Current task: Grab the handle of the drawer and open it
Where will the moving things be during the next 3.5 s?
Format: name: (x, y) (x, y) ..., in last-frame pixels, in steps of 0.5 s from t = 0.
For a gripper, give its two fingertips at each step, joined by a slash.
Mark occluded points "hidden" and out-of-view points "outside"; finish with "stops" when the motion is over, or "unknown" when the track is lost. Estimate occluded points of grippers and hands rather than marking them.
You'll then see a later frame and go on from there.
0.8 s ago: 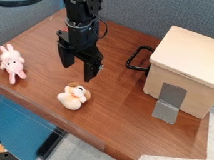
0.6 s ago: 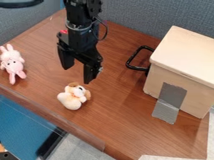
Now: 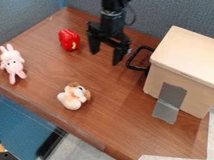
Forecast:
wooden drawer with red front: (177, 69) (177, 69) (177, 69) (176, 69) (168, 66) (152, 61) (148, 60) (148, 60)
black robot gripper: (94, 54)/(115, 65) (114, 52)/(134, 62) (114, 62)/(132, 68) (117, 65)/(127, 69) (114, 64)/(119, 66) (100, 56)/(105, 58) (96, 49)/(107, 54) (94, 44)/(112, 51)

